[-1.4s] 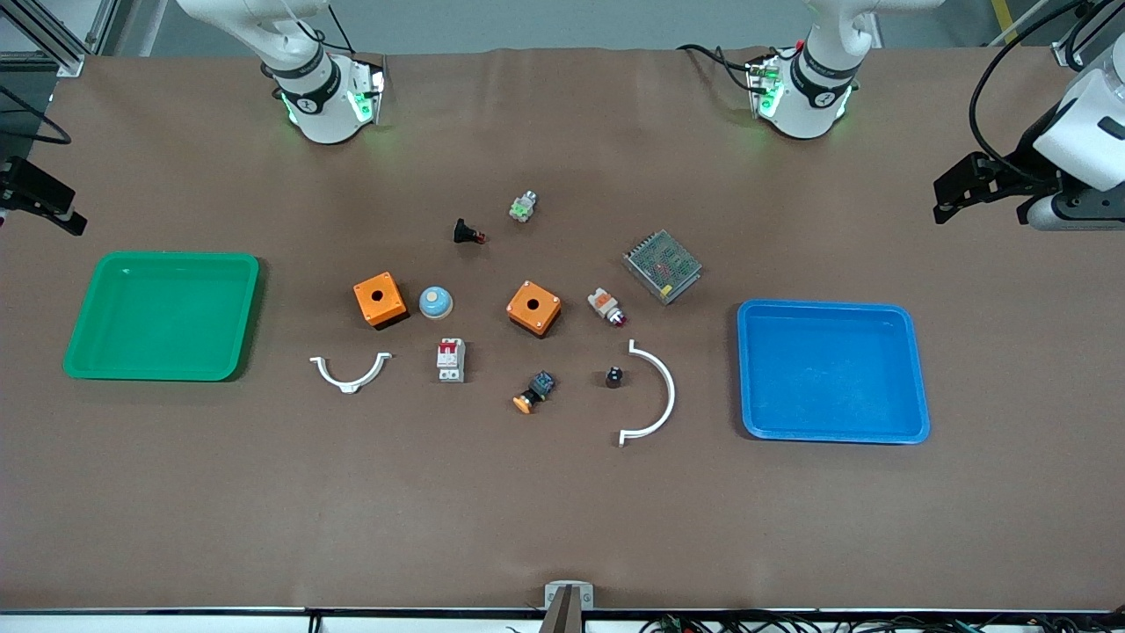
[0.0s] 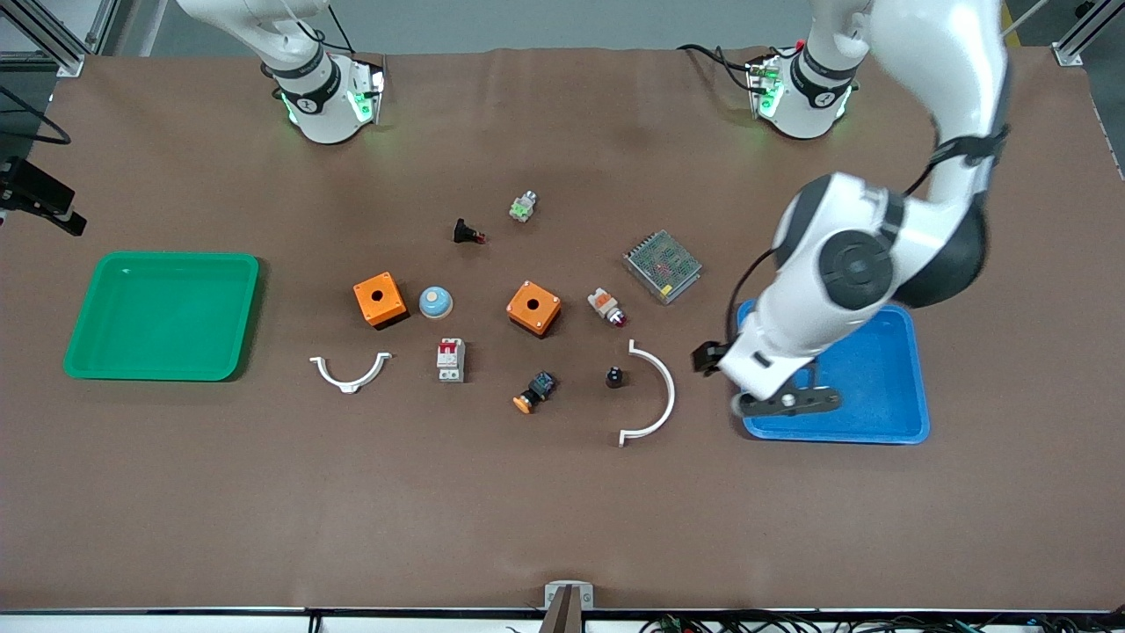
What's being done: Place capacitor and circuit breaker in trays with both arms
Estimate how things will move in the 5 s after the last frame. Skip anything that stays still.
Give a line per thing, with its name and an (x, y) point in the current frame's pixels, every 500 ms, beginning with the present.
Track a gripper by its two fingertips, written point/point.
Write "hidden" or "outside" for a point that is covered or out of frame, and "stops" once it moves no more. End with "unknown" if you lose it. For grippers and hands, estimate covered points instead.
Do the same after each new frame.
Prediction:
small black capacitor: (613, 376) hidden hidden hidden hidden (793, 387) (824, 377) (821, 366) hidden (831, 368) (831, 368)
robot's left gripper: (705, 372)/(763, 368) (622, 388)/(663, 383) (600, 380)/(633, 374) (607, 377)/(623, 374) (638, 405)/(655, 400) (756, 406)/(775, 400) (831, 378)/(849, 373) (823, 369)/(839, 363) (818, 377)/(850, 367) (902, 377)/(965, 368) (966, 309)/(1042, 300)
robot's right gripper: (1, 227)/(80, 229) (1, 227)/(80, 229) (2, 227)/(80, 229) (3, 228)/(81, 229) (69, 239)/(145, 236) (287, 266)/(352, 267) (402, 313)/(455, 315) (424, 338)/(472, 340) (432, 357)/(477, 356) (445, 363)/(464, 362) (428, 354)/(449, 354)

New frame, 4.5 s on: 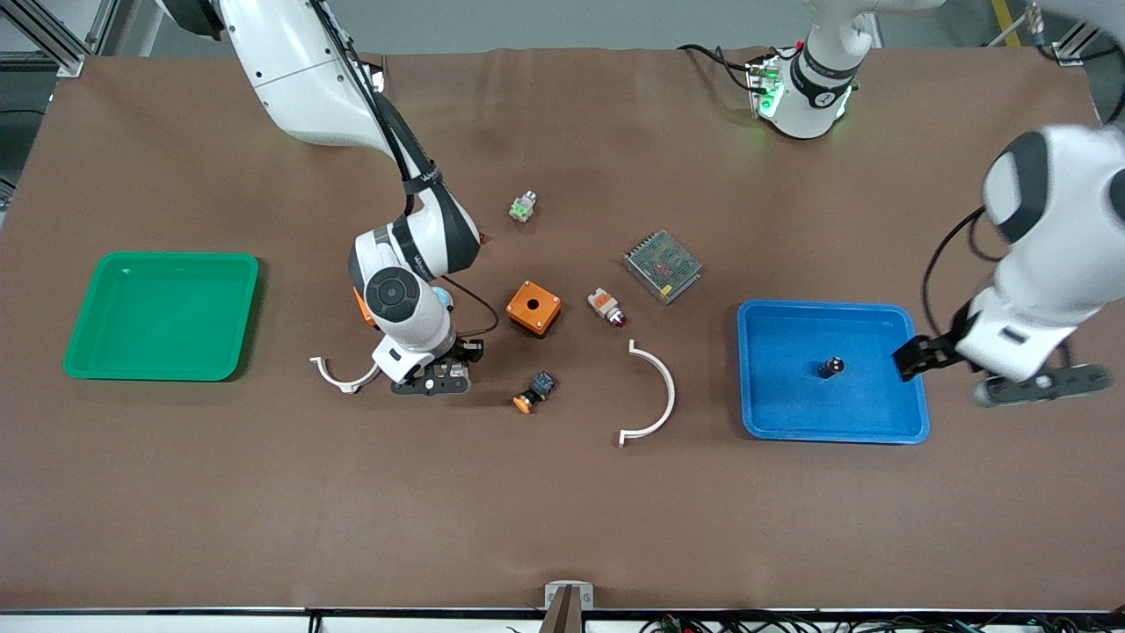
white and red circuit breaker: (450, 360) (437, 358) (273, 314) (118, 306) (129, 311) (139, 316) (148, 321) stops
robot's left gripper: (904, 376)/(968, 367) (966, 308)/(1042, 299) (965, 241)/(1045, 239) (945, 229)/(1024, 230) (930, 222)/(1006, 225) (930, 216)/(1007, 219) (930, 216)/(1007, 218) (935, 216)/(1011, 218) stops
robot's right gripper: (445, 363)/(464, 362) (427, 354)/(448, 354) (258, 316)/(282, 315) (103, 307)/(125, 306) (117, 319)/(137, 318) (136, 318)/(156, 317) (136, 322)/(156, 322) (130, 325)/(155, 325) (109, 306)/(160, 310) (127, 264)/(183, 267) (49, 224)/(118, 226)

